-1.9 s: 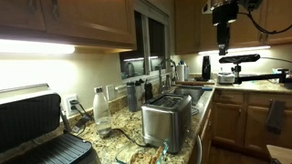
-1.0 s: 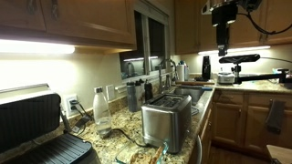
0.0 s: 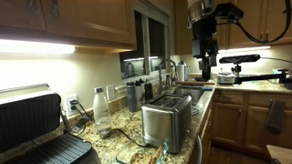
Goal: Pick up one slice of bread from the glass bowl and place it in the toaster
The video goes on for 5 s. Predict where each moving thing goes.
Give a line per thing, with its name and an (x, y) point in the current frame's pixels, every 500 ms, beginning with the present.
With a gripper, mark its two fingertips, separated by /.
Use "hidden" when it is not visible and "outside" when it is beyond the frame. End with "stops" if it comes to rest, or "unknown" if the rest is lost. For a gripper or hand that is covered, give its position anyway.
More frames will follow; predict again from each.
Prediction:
gripper: (213, 66)/(203, 69) (210, 73)/(194, 77) (208, 75)/(188, 79) (189, 90)/(164, 94) (176, 105)/(150, 109) (171, 116)/(145, 120) (170, 126)/(143, 130) (170, 133)/(143, 138) (170, 139)/(143, 143) (170, 146)/(144, 150) (171, 152)/(146, 156)

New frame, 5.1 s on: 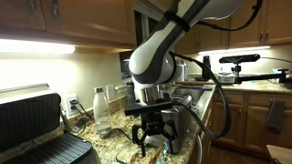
slice of bread: (156, 158) (156, 158) (156, 158) (154, 157) (152, 156) (149, 151) (148, 140) (151, 127) (153, 113) (155, 101) (158, 98)
gripper: (171, 153)/(146, 156) (173, 152)/(149, 155) (169, 151)/(145, 154) (166, 155)/(148, 157) (159, 157)/(152, 157) (153, 149)/(149, 149) (150, 137)/(146, 138) (153, 124)/(150, 125) (155, 106)/(152, 107) (157, 96)/(154, 96) (159, 90)/(156, 91)

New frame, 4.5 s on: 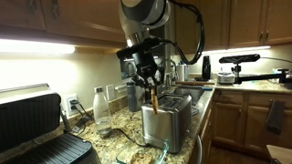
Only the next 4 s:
slice of bread: (155, 102) (158, 98) (161, 95) (164, 93) (164, 95) (164, 93) (162, 90) (159, 93) (160, 99)
gripper: (156, 96)/(153, 97) (159, 90)/(156, 91) (162, 88)/(160, 89) (167, 88)/(164, 89) (166, 91)/(163, 92) (166, 89)/(164, 90) (165, 86)/(163, 86) (161, 90)/(159, 90) (161, 92)/(159, 92)

